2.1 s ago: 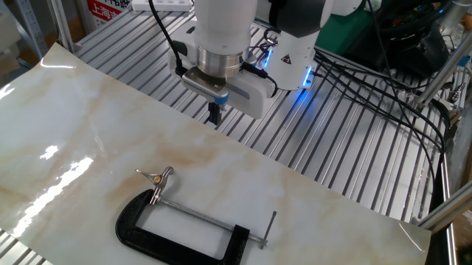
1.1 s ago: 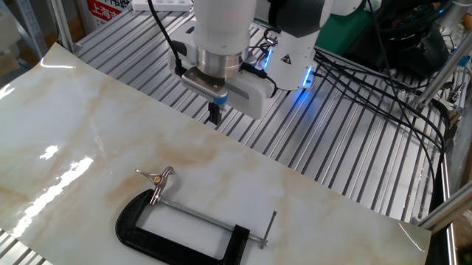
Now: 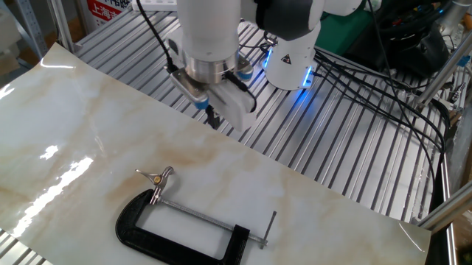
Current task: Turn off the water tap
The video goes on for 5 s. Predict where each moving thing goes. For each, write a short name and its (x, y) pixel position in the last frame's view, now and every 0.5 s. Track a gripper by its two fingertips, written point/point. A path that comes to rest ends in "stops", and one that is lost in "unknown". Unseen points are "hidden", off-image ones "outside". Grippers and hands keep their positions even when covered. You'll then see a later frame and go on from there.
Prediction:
gripper: (213, 125)/(213, 125) (201, 131)/(201, 131) (186, 136)/(186, 136) (182, 136)/(182, 136) (182, 136)/(182, 136) (182, 136)/(182, 136) (182, 136)/(182, 136) (176, 141)/(176, 141) (154, 150)/(154, 150) (146, 163)/(146, 163) (142, 169)/(142, 169)

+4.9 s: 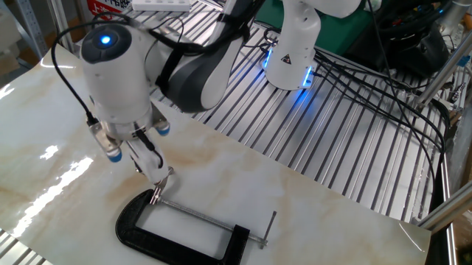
gripper: (142, 168)/(142, 168) (140, 174)/(140, 174) (138, 178)/(138, 178) (138, 178)/(138, 178) (139, 177)/(139, 177) (137, 179)/(137, 179) (135, 184)/(135, 184) (136, 184)/(136, 184) (140, 180)/(140, 180) (141, 179)/(141, 180) (143, 178)/(143, 178)

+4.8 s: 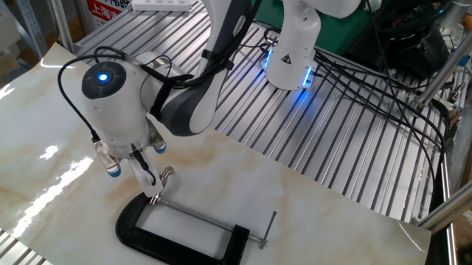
gripper: (143, 178)/(143, 178) (143, 178)/(143, 178) (142, 178)/(142, 178) (142, 179)/(142, 179) (142, 178)/(142, 178) (144, 176)/(144, 176) (150, 171)/(150, 171) (153, 166)/(153, 166) (160, 164)/(160, 164) (164, 163)/(164, 163) (167, 162)/(167, 162)

